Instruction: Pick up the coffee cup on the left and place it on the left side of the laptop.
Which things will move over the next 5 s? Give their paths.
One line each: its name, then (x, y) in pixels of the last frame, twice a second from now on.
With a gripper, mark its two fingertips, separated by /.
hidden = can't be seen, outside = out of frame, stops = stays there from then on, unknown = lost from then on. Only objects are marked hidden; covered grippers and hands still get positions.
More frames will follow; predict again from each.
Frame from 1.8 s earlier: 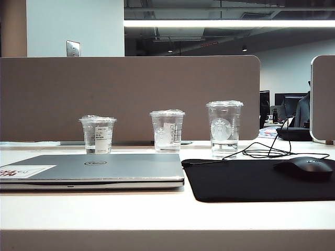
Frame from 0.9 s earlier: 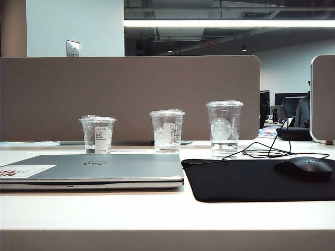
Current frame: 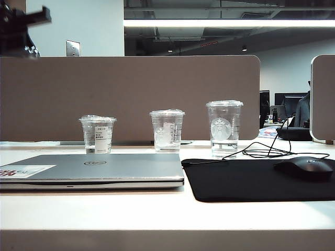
robot's left gripper: (38, 54)/(41, 53) (65, 102)/(69, 101) (68, 115)/(101, 109) (78, 128)/(109, 122) (85, 138)/(115, 131) (85, 145)/(115, 139) (82, 144)/(113, 138) (88, 136)/(117, 131) (91, 138)/(120, 134) (91, 142)/(120, 138) (94, 139)/(117, 136)

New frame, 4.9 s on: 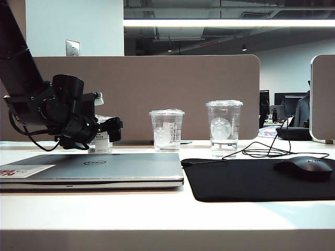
small clear coffee cup with white label: (100, 135) (101, 135) (102, 127) (101, 109) (80, 93) (45, 86) (12, 101) hidden (0, 140) stops
robot's left gripper: (92, 140)/(120, 136) (99, 139)/(112, 137) (102, 136)/(115, 134) (101, 114)/(114, 112) (87, 91)/(101, 89) (40, 90)/(56, 88) (8, 107)/(27, 105) outside outside outside/(3, 145) outside/(9, 148)

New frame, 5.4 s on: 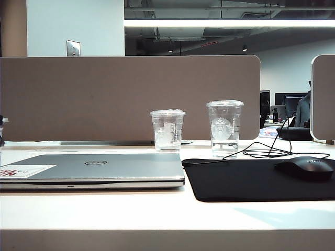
robot's left gripper: outside/(4, 143) outside outside outside outside outside outside outside outside stops

